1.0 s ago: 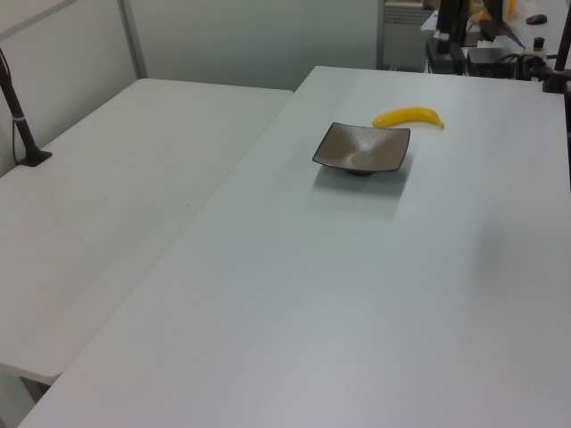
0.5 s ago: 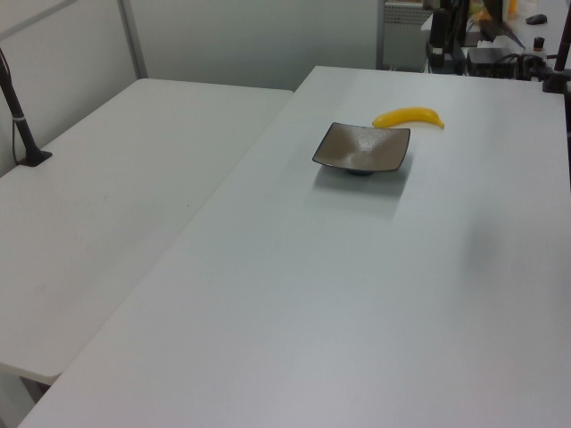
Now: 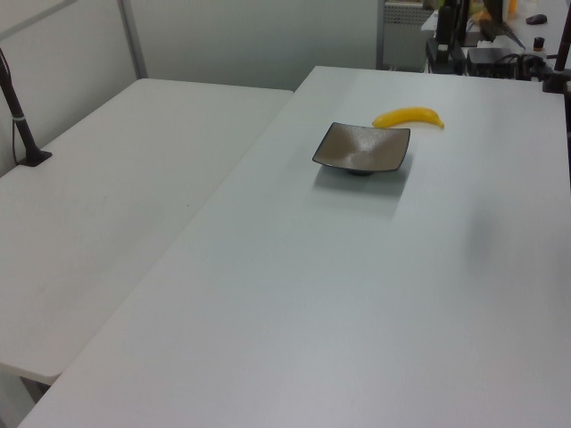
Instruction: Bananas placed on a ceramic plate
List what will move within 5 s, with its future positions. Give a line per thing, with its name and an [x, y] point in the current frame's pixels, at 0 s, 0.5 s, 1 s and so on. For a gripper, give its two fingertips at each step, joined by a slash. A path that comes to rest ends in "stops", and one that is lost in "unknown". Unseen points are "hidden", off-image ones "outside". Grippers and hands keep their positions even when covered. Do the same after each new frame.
yellow banana: [409, 116] [409, 116] [409, 116] [409, 116] [409, 116] [409, 116] [409, 116] [409, 116] [405, 118] [402, 109] [404, 75]
gripper: [448, 50]/[441, 63] [444, 43]/[443, 56] [439, 33]/[435, 46] [424, 60]/[421, 71] [415, 77]/[412, 89] [406, 85]/[403, 99] [406, 101]/[403, 116] [406, 109]/[404, 124] [406, 117]/[405, 124] [406, 115]/[405, 121] [408, 76]/[408, 82]

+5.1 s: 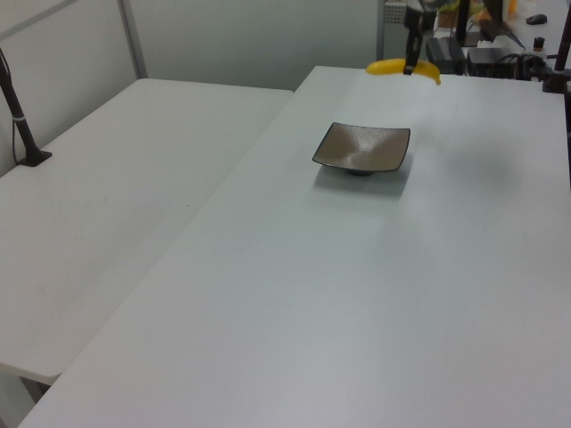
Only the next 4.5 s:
yellow banana: [405, 69] [409, 39] [395, 54] [377, 76] [368, 100] [365, 122] [360, 135] [367, 139] [357, 148] [357, 148]
gripper: [408, 69]/[408, 75] [411, 41]/[412, 47] [399, 56]/[399, 62] [382, 80]/[380, 85] [374, 101]/[371, 106] [370, 124]/[366, 129] [367, 135]/[363, 141] [370, 134]/[362, 145] [382, 99]/[370, 113] [432, 46]/[421, 59]

